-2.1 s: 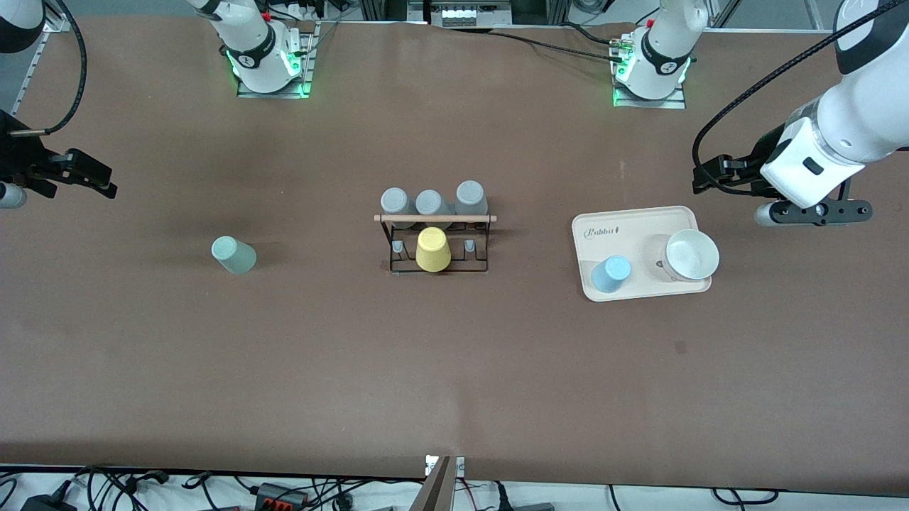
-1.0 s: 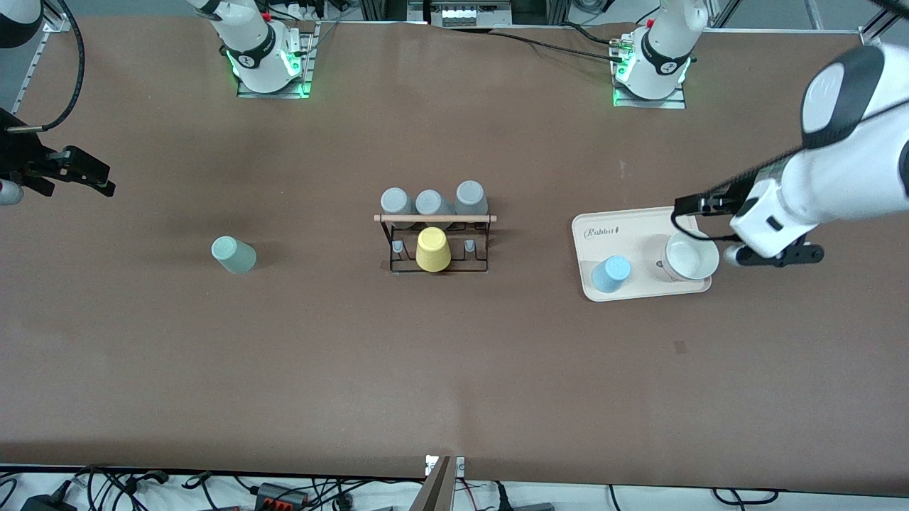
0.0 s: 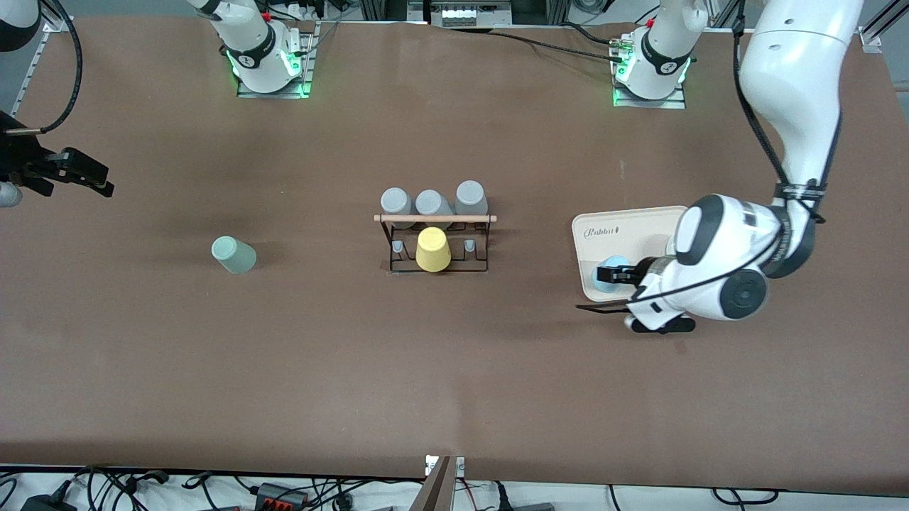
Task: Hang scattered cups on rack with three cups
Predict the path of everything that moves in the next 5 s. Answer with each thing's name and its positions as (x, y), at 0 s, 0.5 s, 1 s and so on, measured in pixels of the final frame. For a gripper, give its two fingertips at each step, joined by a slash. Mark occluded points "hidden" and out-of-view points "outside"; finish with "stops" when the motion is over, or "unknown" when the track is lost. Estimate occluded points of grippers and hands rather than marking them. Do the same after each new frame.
light blue cup: (611, 274) (611, 274) (611, 274) (611, 274) (610, 274) (607, 276) (589, 275) (534, 263) (494, 259) (478, 253) (474, 251)
robot's left gripper: (599, 271)/(638, 271) (606, 268)/(643, 272) (605, 268)/(641, 273) (600, 263)/(636, 267) (599, 263)/(627, 266) (600, 267)/(625, 270) (589, 251)/(618, 259) (533, 236)/(561, 244) (480, 235)/(508, 240) (476, 233)/(504, 239) (469, 230)/(496, 236)
robot's right gripper: (54, 192)/(109, 192) (64, 194)/(119, 195) (97, 201)/(147, 201) (104, 203)/(153, 202) (105, 201)/(154, 201) (105, 201)/(153, 201) (130, 219)/(175, 218) (172, 236)/(213, 235) (197, 247)/(236, 246) (208, 247)/(244, 247) (210, 251)/(247, 251)

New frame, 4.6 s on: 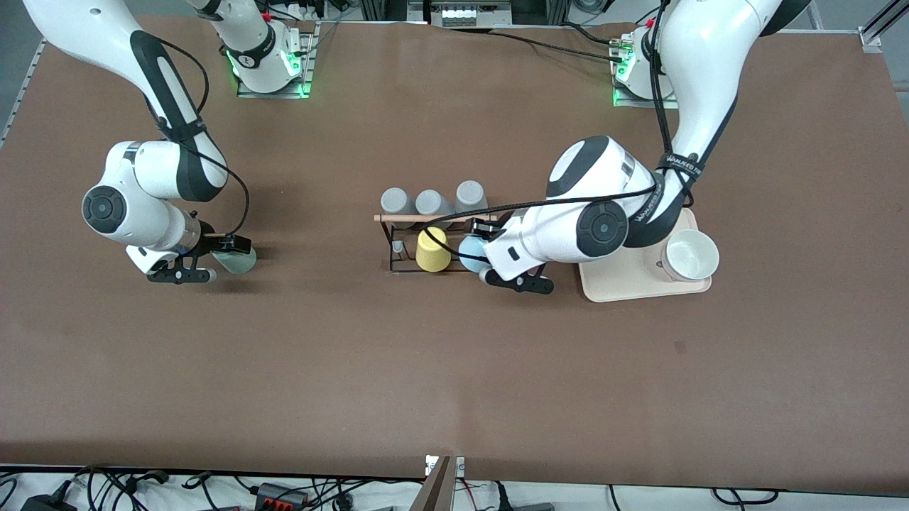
mint green cup: (233, 254) (232, 259) (231, 264) (230, 268) (281, 260) (333, 251) (384, 243) (390, 247) (395, 251) stops
robot's left gripper: (471, 230)/(499, 236) (468, 230)/(495, 235) (465, 233)/(501, 240) (532, 234)/(576, 240) (633, 215)/(683, 218) (668, 211)/(719, 210) (690, 194)/(741, 188) (702, 202)/(756, 194) (700, 194)/(754, 187) stops
robot's right gripper: (209, 249)/(245, 249) (211, 251)/(247, 251) (216, 255)/(241, 255) (209, 265)/(238, 263) (285, 254)/(316, 248) (332, 238)/(363, 237) (365, 231)/(395, 232) (372, 230)/(402, 232) (378, 238)/(406, 240) (380, 244)/(408, 246) (371, 246)/(413, 249)

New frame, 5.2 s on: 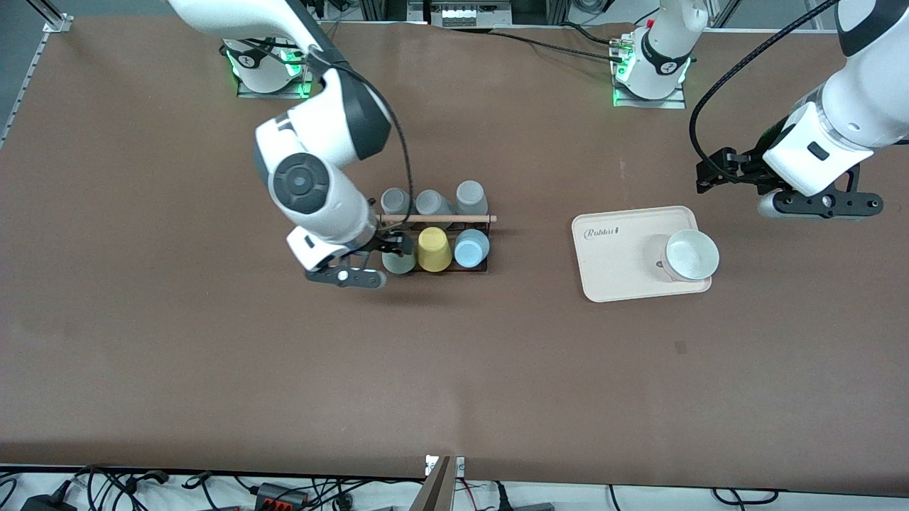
robot's right gripper: (354, 246)/(398, 252) (237, 267)/(283, 276) (125, 266)/(175, 272) (63, 254)/(122, 257) (31, 246)/(92, 247) (56, 221)/(113, 222) (66, 206)/(122, 204) (61, 204)/(118, 203) (53, 202)/(110, 201) stops

